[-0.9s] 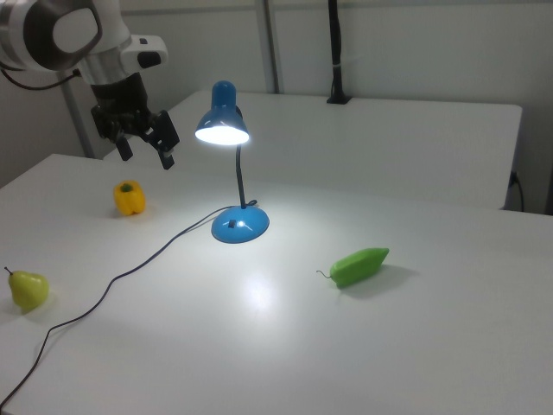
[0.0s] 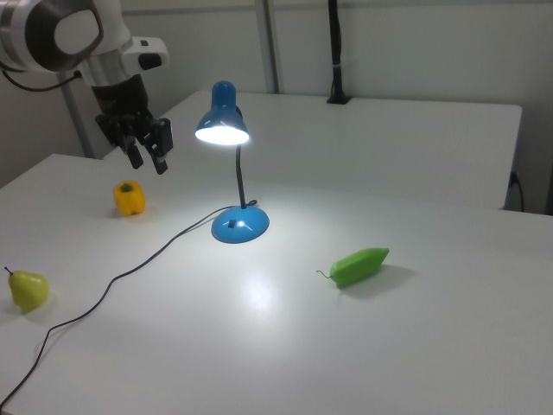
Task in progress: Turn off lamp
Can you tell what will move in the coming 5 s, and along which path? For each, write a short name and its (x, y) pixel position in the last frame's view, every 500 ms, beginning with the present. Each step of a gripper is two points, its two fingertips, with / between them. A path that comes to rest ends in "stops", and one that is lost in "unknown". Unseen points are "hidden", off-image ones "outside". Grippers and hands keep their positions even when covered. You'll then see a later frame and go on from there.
gripper: (174, 170)/(152, 166) (159, 172)/(159, 172) (167, 185)/(167, 185) (196, 199)/(195, 199) (218, 207)/(218, 207) (235, 210)/(235, 210) (244, 215)/(243, 215) (248, 218)/(247, 218) (246, 222)/(246, 222) stops

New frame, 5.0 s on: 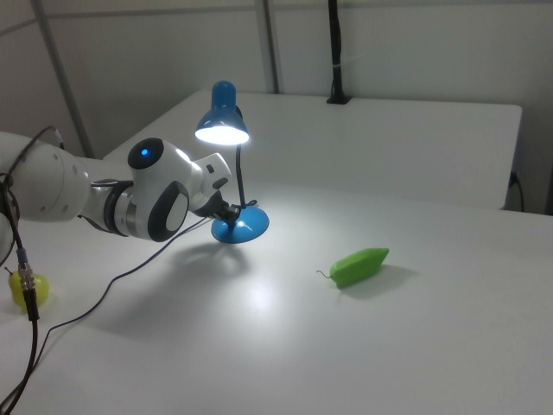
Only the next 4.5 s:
gripper: (244, 222)/(243, 222) (242, 217)/(242, 217) (242, 215)/(242, 215) (243, 220)/(243, 220) (243, 222)/(242, 222) (240, 235)/(240, 234) (214, 256)/(209, 255) (183, 236)/(148, 231) (139, 193)/(101, 186) (165, 166)/(128, 158)

